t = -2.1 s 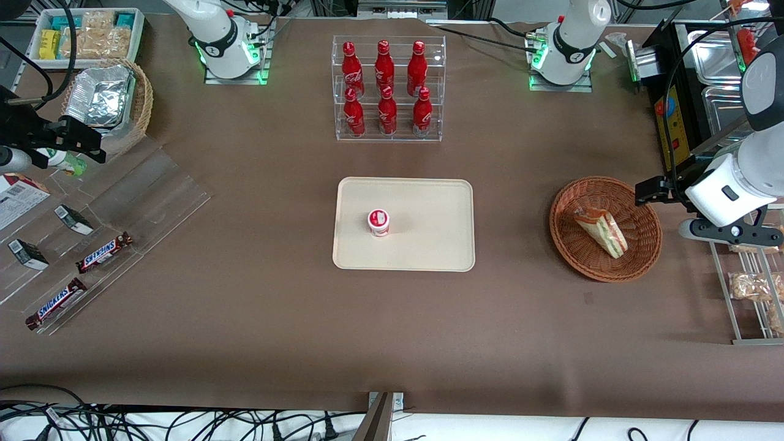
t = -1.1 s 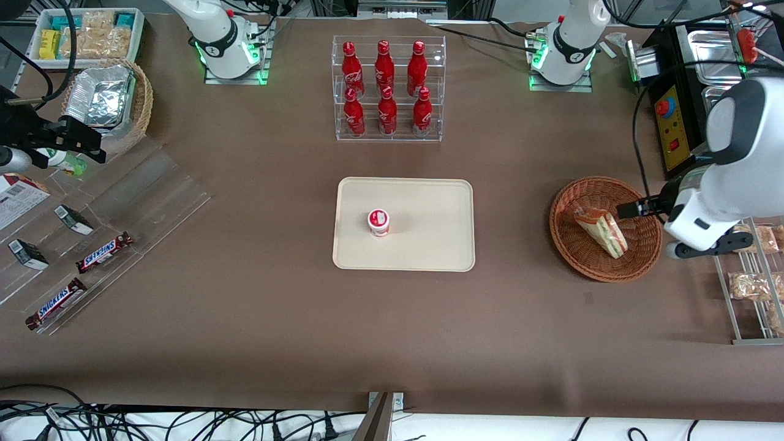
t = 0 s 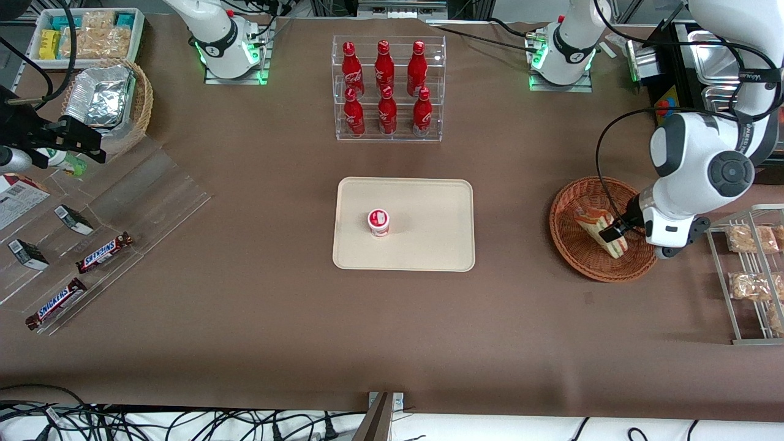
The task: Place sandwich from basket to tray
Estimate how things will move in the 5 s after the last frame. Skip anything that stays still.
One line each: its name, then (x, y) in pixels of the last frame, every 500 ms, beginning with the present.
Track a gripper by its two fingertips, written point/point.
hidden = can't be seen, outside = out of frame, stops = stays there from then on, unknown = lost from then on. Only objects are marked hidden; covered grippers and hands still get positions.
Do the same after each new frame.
wrapped triangular sandwich: (603, 232) (603, 232) (603, 232) (603, 232) (603, 232) (602, 228) (598, 217) (577, 205) (503, 195) (455, 207) (442, 222)
gripper: (604, 235)/(629, 214) (604, 238)/(628, 215) (592, 240)/(616, 217) (592, 238)/(617, 216) (598, 233)/(610, 222) (607, 226)/(612, 222) (614, 211)/(621, 207) (577, 196)/(585, 194) (501, 181)/(510, 180) (445, 196)/(452, 195) (435, 211)/(441, 210)

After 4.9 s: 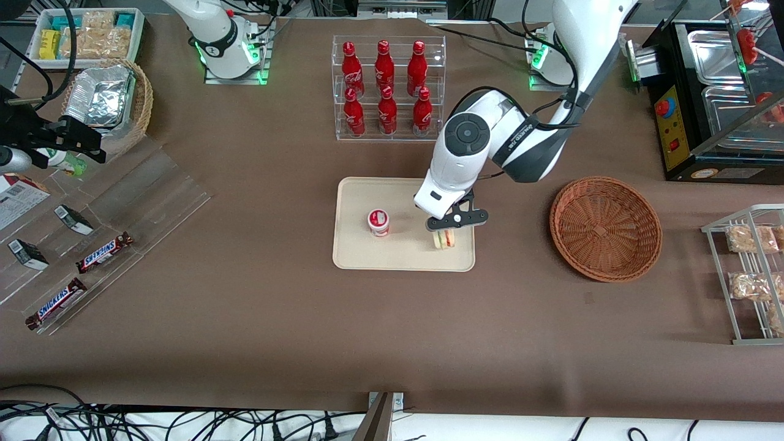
gripper: (435, 210)/(442, 209) (432, 214)/(439, 213) (428, 217)/(435, 215) (426, 217)/(433, 216) (424, 220)/(435, 218) (413, 221)/(445, 215) (415, 217)/(449, 208) (443, 208)/(480, 197) (528, 218)/(570, 207) (608, 224)/(652, 217) (654, 219)/(701, 225)

